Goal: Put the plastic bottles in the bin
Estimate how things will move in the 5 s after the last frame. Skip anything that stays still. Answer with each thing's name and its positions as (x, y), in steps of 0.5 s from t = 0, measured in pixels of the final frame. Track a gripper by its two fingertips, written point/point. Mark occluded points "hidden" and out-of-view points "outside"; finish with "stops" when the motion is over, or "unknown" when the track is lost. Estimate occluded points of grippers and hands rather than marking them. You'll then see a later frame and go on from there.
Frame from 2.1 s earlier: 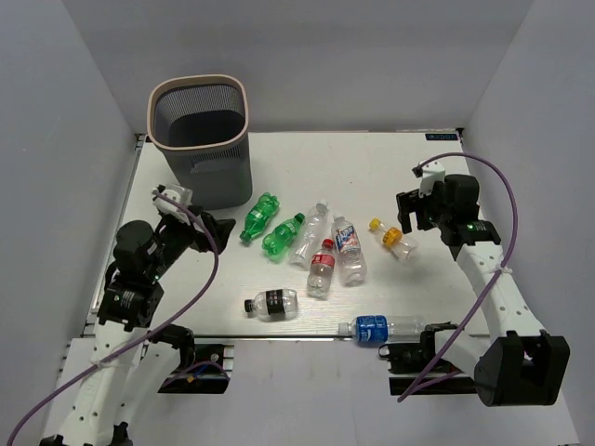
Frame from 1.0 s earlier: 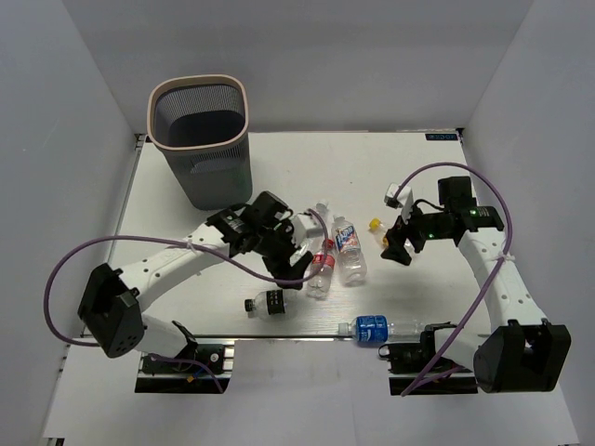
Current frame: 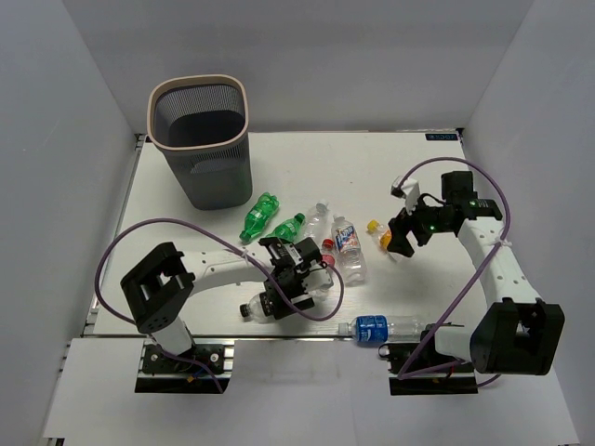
clear bottle with black label: (268, 306) (301, 261) hidden hidden hidden hidden hidden hidden hidden hidden hidden
small bottle with yellow cap: (388, 242) (390, 240) (393, 234) (393, 226) (383, 198) (313, 104) (233, 106) (220, 112) (218, 158) hidden hidden
robot's left gripper: (272, 290)/(281, 317) (301, 259)/(310, 275) (247, 108)/(271, 114) (175, 69)/(197, 63) (205, 84)/(240, 87) (258, 204)/(280, 218) (240, 248)/(264, 256) (238, 252)/(262, 260) (237, 247)/(262, 254) (236, 227)/(263, 233) (245, 216)/(266, 221)
robot's right gripper: (388, 248)/(402, 228) (391, 240)/(409, 224) (389, 245)/(407, 231) (390, 244)/(402, 235) (387, 220)/(398, 210) (311, 116)/(319, 99) (227, 120)/(231, 103) (208, 103)/(217, 85) (204, 121)/(218, 99) (324, 97)/(324, 97) (347, 196)/(361, 180)

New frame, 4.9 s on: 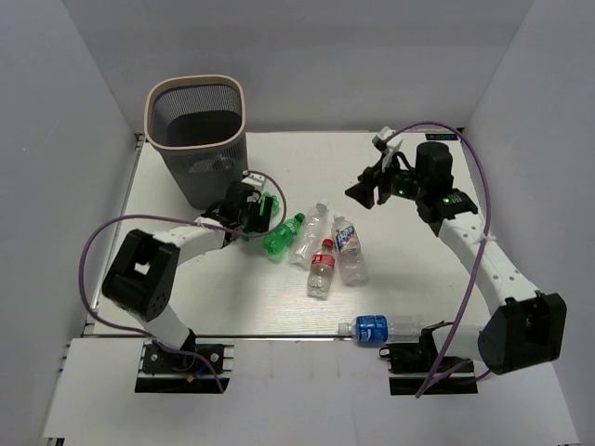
green bottle: (261, 216) (267, 207) (269, 87) hidden hidden (196, 156) stops
clear bottle with blue and orange label: (349, 250) (349, 250) (349, 250) (349, 250) (349, 250) (360, 246) (353, 190) (286, 84) (229, 83) (224, 98) hidden
robot's left gripper: (242, 216)/(266, 222) (257, 214)/(275, 219) (247, 90)/(271, 93) (186, 96)/(221, 88) (240, 91)/(274, 103) (279, 218)/(300, 235) (267, 248)/(288, 265) (268, 260)/(289, 276) (269, 266)/(292, 281) (267, 264)/(290, 279) (268, 248)/(291, 265)
robot's right gripper: (345, 191)/(357, 178) (353, 211)/(370, 194) (353, 223)/(368, 213) (351, 220)/(367, 210) (340, 237)/(358, 226) (341, 245)/(360, 237) (336, 202)/(350, 192) (263, 78)/(273, 55) (211, 84)/(223, 61) (205, 104)/(223, 80) (250, 71)/(250, 71)

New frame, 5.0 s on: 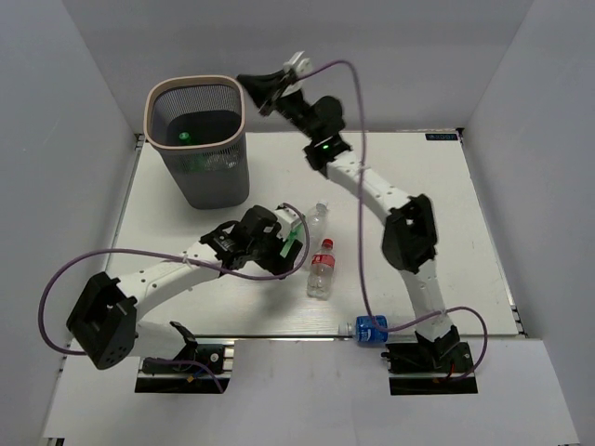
green bottle: (287, 237) (292, 234) (295, 219) (309, 162) hidden hidden (206, 146) stops
clear unlabelled bottle: (311, 235) (313, 229) (317, 226) (317, 227) (317, 227) (315, 227) (315, 225) (309, 194) (281, 109) (233, 84) (218, 127)
robot's left gripper: (268, 249)/(291, 267) (267, 234)/(289, 253) (274, 229)/(290, 241) (271, 120)/(296, 130) (189, 108)/(224, 105) (253, 137)/(280, 153) (255, 207)/(278, 221) (257, 253)/(278, 264) (259, 268)/(280, 278) (261, 270)/(281, 280) (272, 260)/(291, 272)
robot's right gripper: (240, 75)/(240, 75) (344, 149)/(353, 142) (352, 195)/(372, 179) (363, 205)/(363, 205) (351, 198)/(362, 193) (321, 211)/(335, 212) (306, 218)/(327, 221) (307, 211)/(322, 212) (271, 92)/(282, 78) (216, 88)/(230, 69) (214, 99)/(235, 74)

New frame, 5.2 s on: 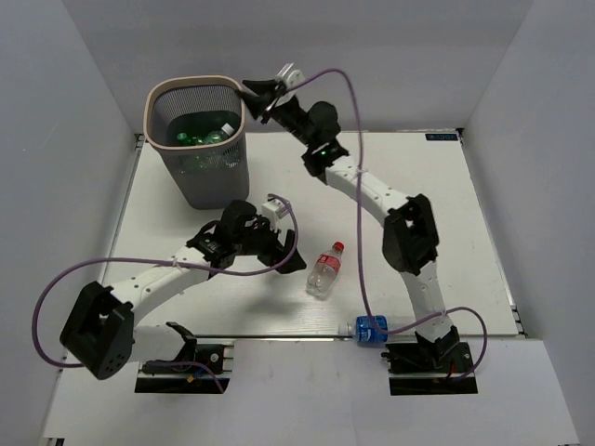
clear bottle with red label: (325, 269) (328, 266) hidden hidden (237, 72) (206, 139) hidden (178, 141) stops
clear bottle with blue label: (382, 328) (382, 328) (382, 328) (382, 328) (382, 328) (382, 328) (383, 325) (385, 319) (355, 235) (272, 109) (231, 111)
robot's left gripper: (287, 252)/(306, 265) (320, 251)/(340, 266) (316, 268)/(333, 280) (296, 191)/(317, 198) (227, 91)/(251, 88) (195, 108)/(228, 102) (245, 142)/(273, 150) (264, 212)/(286, 220) (263, 243)/(285, 251) (252, 260)/(274, 267) (248, 267)/(270, 273)
robot's right gripper: (238, 87)/(245, 79) (357, 142)/(379, 131) (371, 206)/(381, 193) (382, 250)/(382, 248) (378, 273)/(377, 250) (370, 296)/(363, 269) (376, 331)/(361, 303) (373, 334)/(365, 312) (335, 244)/(337, 229) (249, 106)/(256, 89) (195, 112)/(202, 94)

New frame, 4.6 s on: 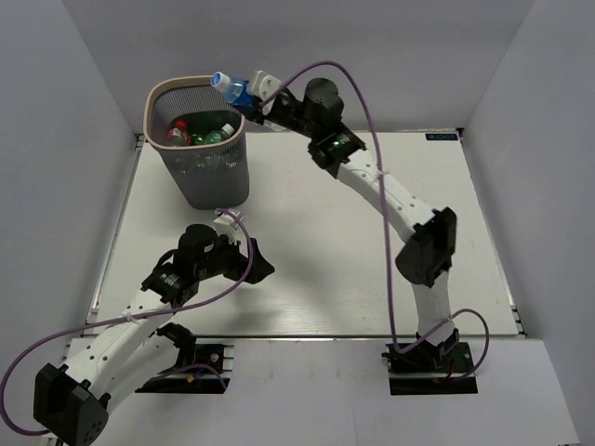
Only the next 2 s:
clear bottle with blue label: (250, 101) (226, 114) (214, 124) (222, 129) (222, 130)
robot's left gripper: (251, 261)/(273, 268) (247, 268)/(270, 274) (247, 272)/(270, 277) (253, 262)/(275, 268) (262, 243)/(284, 250)
robot's right gripper: (230, 101)/(237, 83) (191, 115)/(197, 96) (187, 127)/(203, 96) (234, 94)/(258, 64) (334, 218)/(357, 199)

